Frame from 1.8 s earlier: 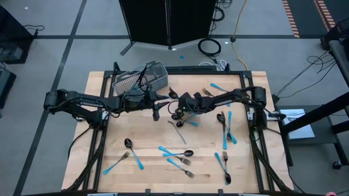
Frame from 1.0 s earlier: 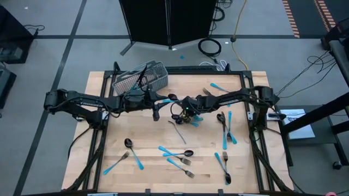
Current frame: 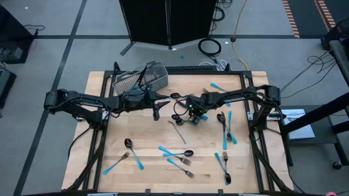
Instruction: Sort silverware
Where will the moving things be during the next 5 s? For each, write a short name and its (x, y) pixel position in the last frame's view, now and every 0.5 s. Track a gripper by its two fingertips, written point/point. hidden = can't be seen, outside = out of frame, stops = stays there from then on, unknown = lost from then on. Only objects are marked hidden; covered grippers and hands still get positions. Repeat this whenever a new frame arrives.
blue-handled knife: (191, 109) (183, 102) (176, 100) (174, 104) (174, 109) (173, 112) (173, 112) (173, 112) (173, 111) (150, 94) (137, 83)
robot's left gripper: (169, 97)/(170, 101) (158, 91)/(159, 94) (161, 98)/(162, 101) (165, 103)/(165, 106) (174, 108)/(174, 116) (174, 108)/(173, 118) (175, 106)/(174, 117) (177, 108)/(177, 116) (177, 109)/(177, 110) (166, 91)/(166, 92) (136, 75)/(136, 75)
robot's right gripper: (195, 112)/(195, 112) (190, 106)/(190, 105) (179, 106)/(179, 105) (176, 109)/(176, 109) (176, 114)/(176, 113) (176, 114)/(176, 114) (176, 114)/(176, 113) (176, 114)/(176, 113) (176, 113)/(176, 112) (185, 101)/(187, 97) (187, 105)/(188, 101)

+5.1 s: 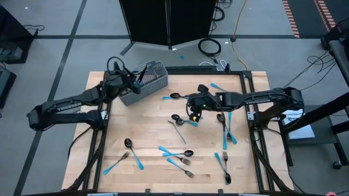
robot's left gripper: (135, 75)/(136, 75) (137, 78)/(138, 78) (138, 80)/(142, 83) (138, 79)/(143, 84) (157, 111)/(159, 118) (161, 130)/(160, 139) stops
robot's right gripper: (187, 105)/(188, 101) (186, 102)/(187, 98) (186, 102)/(187, 99) (186, 102)/(187, 99) (203, 121)/(204, 118) (222, 139)/(223, 136) (223, 142)/(225, 139) (224, 135)/(227, 132) stops

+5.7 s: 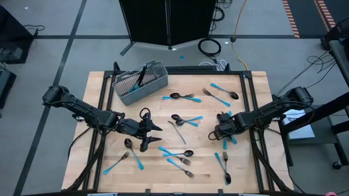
blue-handled knife: (224, 131) (222, 132) (220, 133) (222, 136) (225, 139) (229, 138) (222, 134) (195, 128) (188, 129) (185, 127) (184, 124)
blue-handled spoon: (227, 129) (226, 129) (226, 129) (220, 128) (212, 127) (208, 125) (205, 124) stops
robot's left gripper: (162, 131)/(162, 139) (162, 131)/(162, 139) (162, 131)/(162, 139) (162, 131)/(162, 139) (162, 131)/(162, 139) (162, 131)/(162, 139) (168, 129)/(167, 139) (181, 126)/(180, 135) (184, 125)/(183, 134) (185, 124)/(184, 133) (187, 120)/(186, 129)
robot's right gripper: (224, 132)/(226, 131) (224, 132)/(227, 131) (224, 133)/(224, 133) (216, 138)/(216, 138) (222, 140)/(222, 140) (231, 134)/(231, 134) (225, 133)/(225, 133) (196, 133)/(196, 132) (190, 132)/(190, 132) (187, 129)/(187, 129) (186, 127)/(186, 127)

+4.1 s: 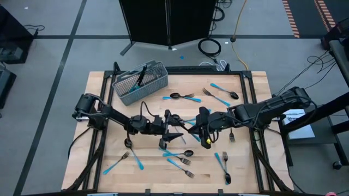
blue-handled knife: (187, 130) (185, 127) (184, 124) (183, 123) (179, 120) (149, 94) (138, 81) stops
robot's left gripper: (184, 126)/(183, 135) (185, 123)/(184, 132) (188, 121)/(187, 130) (188, 125)/(188, 126) (187, 122)/(187, 123) (157, 91)/(158, 91) (137, 74)/(138, 74) (140, 78)/(141, 79) (138, 80)/(144, 83) (142, 84)/(147, 88) (168, 104)/(169, 111)
robot's right gripper: (189, 132)/(189, 132) (187, 129)/(187, 129) (186, 127)/(186, 127) (186, 127)/(186, 127) (188, 126)/(188, 126) (192, 116)/(192, 116) (184, 118)/(184, 118) (185, 119)/(185, 119) (185, 119)/(185, 119) (187, 119)/(187, 119) (204, 113)/(204, 113)

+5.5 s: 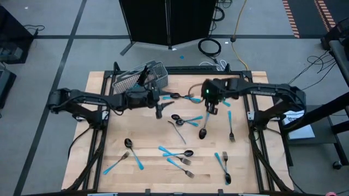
blue-handled fork: (216, 97) (216, 97) (216, 97) (216, 97) (216, 97) (216, 97) (216, 98) (211, 91) (197, 88) (185, 94) (181, 97)
robot's left gripper: (173, 93)/(174, 101) (165, 92)/(167, 99) (162, 90)/(164, 97) (154, 88)/(155, 96) (149, 88)/(150, 96) (151, 92)/(152, 100) (151, 92)/(152, 100) (151, 92)/(152, 100) (153, 93)/(153, 100) (161, 98)/(161, 106) (168, 96)/(169, 103)
robot's right gripper: (209, 100)/(209, 100) (211, 89)/(211, 88) (210, 84)/(212, 80) (215, 90)/(217, 86) (216, 94)/(218, 91) (213, 97)/(215, 94) (215, 101)/(216, 101) (210, 91)/(210, 91) (194, 86)/(194, 86) (180, 95)/(180, 95) (174, 99)/(174, 99)

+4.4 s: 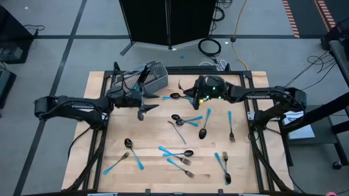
blue-handled fork: (186, 93) (181, 96) (177, 100) (176, 100) (176, 100) (156, 82) (149, 74) (148, 76) (147, 78) (146, 81) (146, 81)
robot's left gripper: (159, 97)/(159, 105) (167, 96)/(167, 103) (174, 92)/(175, 99) (174, 93)/(175, 98) (174, 94)/(175, 97) (164, 79)/(165, 81) (149, 63)/(151, 65) (152, 69)/(154, 72) (150, 69)/(155, 76) (151, 70)/(156, 79) (148, 95)/(150, 105)
robot's right gripper: (183, 93)/(183, 93) (174, 98)/(174, 98) (174, 100)/(174, 100) (174, 102)/(174, 102) (174, 103)/(175, 101) (179, 96)/(181, 92) (180, 96)/(181, 92) (180, 96)/(181, 92) (180, 96)/(181, 92) (180, 97)/(182, 93) (182, 100)/(184, 95)

